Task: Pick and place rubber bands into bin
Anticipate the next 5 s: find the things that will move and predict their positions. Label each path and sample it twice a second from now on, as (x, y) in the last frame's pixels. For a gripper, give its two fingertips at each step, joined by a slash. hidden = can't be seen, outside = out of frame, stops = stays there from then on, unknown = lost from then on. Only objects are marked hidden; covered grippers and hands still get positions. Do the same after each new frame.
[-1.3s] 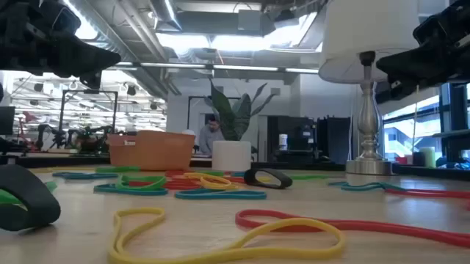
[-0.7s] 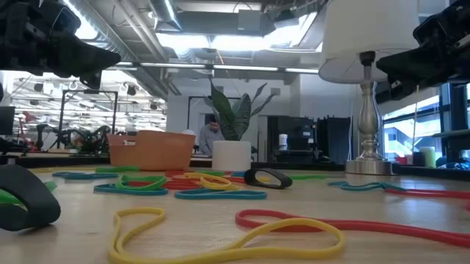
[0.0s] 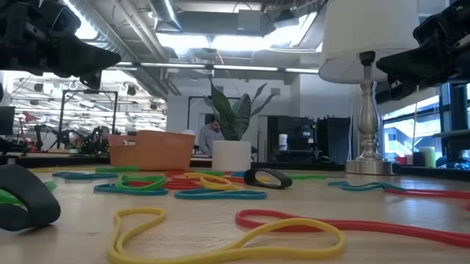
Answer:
green rubber band: (304, 177) (304, 177) (304, 177) (304, 177) (304, 177) (304, 177) (304, 177) (301, 175) (246, 121) (192, 102) (167, 122)
robot's right gripper: (380, 63)/(377, 65) (380, 63)/(377, 65) (379, 45)/(376, 47) (356, 46)/(356, 46) (308, 50)/(308, 50) (293, 122)/(291, 121) (295, 167)/(289, 163) (296, 187)/(295, 186) (227, 96)/(227, 96) (166, 97)/(166, 97) (161, 117)/(164, 117)

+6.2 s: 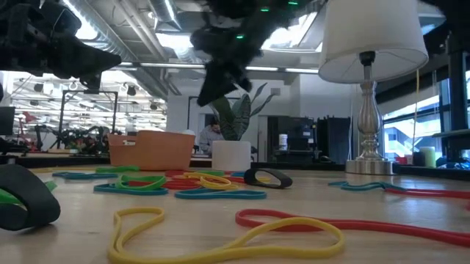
blue rubber band: (84, 175) (84, 175) (84, 175) (84, 175) (84, 175) (84, 175) (84, 175) (84, 175) (94, 163) (118, 134) (141, 104)
robot's left gripper: (120, 61)/(120, 61) (126, 57)/(126, 56) (122, 16)/(122, 16) (119, 9)/(119, 8) (121, 13)/(121, 13) (147, 38)/(147, 38) (146, 84)/(146, 83) (97, 133)/(88, 130) (72, 186)/(58, 188) (77, 133)/(77, 133) (144, 56)/(144, 56)
robot's right gripper: (199, 104)/(200, 104) (274, 86)/(274, 86) (320, 81)/(320, 82) (324, 84)/(324, 85) (321, 81)/(321, 82) (316, 75)/(316, 76) (317, 78)/(317, 78) (322, 88)/(322, 88) stops

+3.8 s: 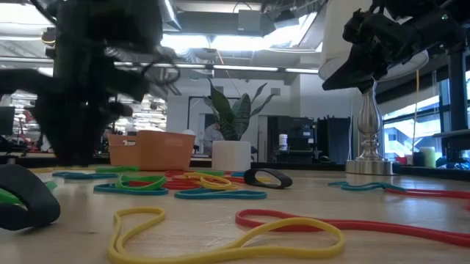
blue rubber band: (84, 175) (108, 146) (132, 116) (156, 87) hidden hidden hidden hidden hidden hidden hidden
robot's left gripper: (82, 170)/(66, 172) (71, 179)/(70, 179) (126, 66)/(126, 66) (154, 81)/(154, 81) (150, 143)/(150, 143) (147, 152)/(148, 153) (157, 106)/(160, 105) (171, 73)/(171, 73) (165, 63)/(165, 63) (122, 98)/(122, 98) (94, 86)/(94, 86)
robot's right gripper: (322, 88)/(322, 88) (322, 88)/(322, 88) (321, 86)/(321, 86) (321, 86)/(321, 86) (319, 82)/(319, 83) (318, 83)/(319, 84) (318, 84)/(318, 84) (318, 84)/(318, 84) (315, 77)/(315, 77) (304, 44)/(304, 45) (285, 75)/(286, 76)

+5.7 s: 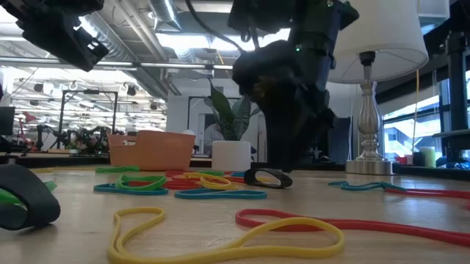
wide black rubber band: (268, 178) (267, 178) (267, 178) (269, 178) (269, 178) (269, 178) (265, 175) (236, 137) (212, 105) (182, 62) (147, 95)
robot's left gripper: (88, 69)/(88, 69) (88, 69)/(88, 69) (88, 69)/(88, 69) (87, 69)/(87, 69) (87, 69)/(87, 69) (87, 69)/(87, 69) (88, 69)/(88, 69) (88, 72)/(88, 72) (96, 75)/(96, 75) (108, 71)/(108, 71) (107, 71)/(107, 71)
robot's right gripper: (273, 170)/(286, 174) (257, 168)/(266, 170) (258, 166)/(259, 166) (245, 145)/(245, 145) (256, 151)/(264, 153) (255, 171)/(272, 172) (270, 191)/(273, 190) (246, 146)/(247, 146) (222, 127)/(223, 127) (178, 68)/(178, 68) (145, 101)/(146, 102)

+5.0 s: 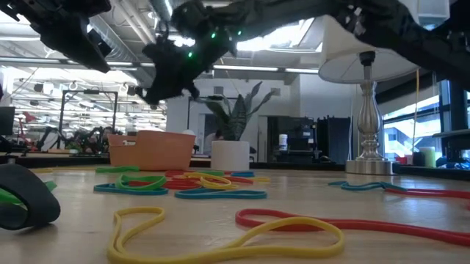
robot's left gripper: (107, 71)/(107, 71) (101, 70)/(101, 70) (94, 69)/(94, 69) (98, 72)/(98, 72) (120, 69)/(120, 69) (143, 75)/(143, 74) (91, 96)/(96, 97) (68, 138)/(72, 140) (70, 159)/(74, 161) (60, 173)/(60, 174) (81, 139)/(81, 139)
robot's right gripper: (145, 101)/(146, 102) (146, 104)/(153, 107) (155, 87)/(159, 90) (157, 69)/(157, 69) (203, 84)/(203, 84) (326, 98)/(326, 98) (349, 94)/(348, 94) (342, 93)/(342, 93) (332, 91)/(332, 91) (331, 91)/(331, 91) (329, 93)/(329, 94)

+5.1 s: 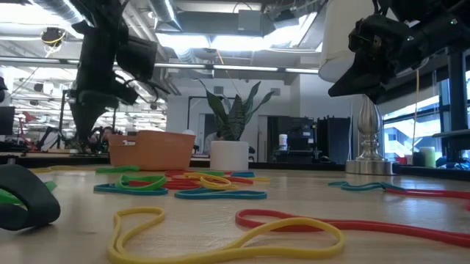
yellow rubber band: (62, 169) (62, 169) (62, 169) (62, 169) (60, 167) (54, 162) (101, 116) (144, 128) hidden hidden hidden
robot's left gripper: (80, 141)/(81, 142) (66, 171)/(70, 174) (67, 161)/(67, 161) (73, 142)/(74, 143) (48, 167)/(54, 171) (51, 164)/(51, 164) (99, 98)/(100, 98) (155, 117)/(155, 117) (147, 150)/(149, 151) (149, 121)/(155, 122) (151, 90)/(151, 90)

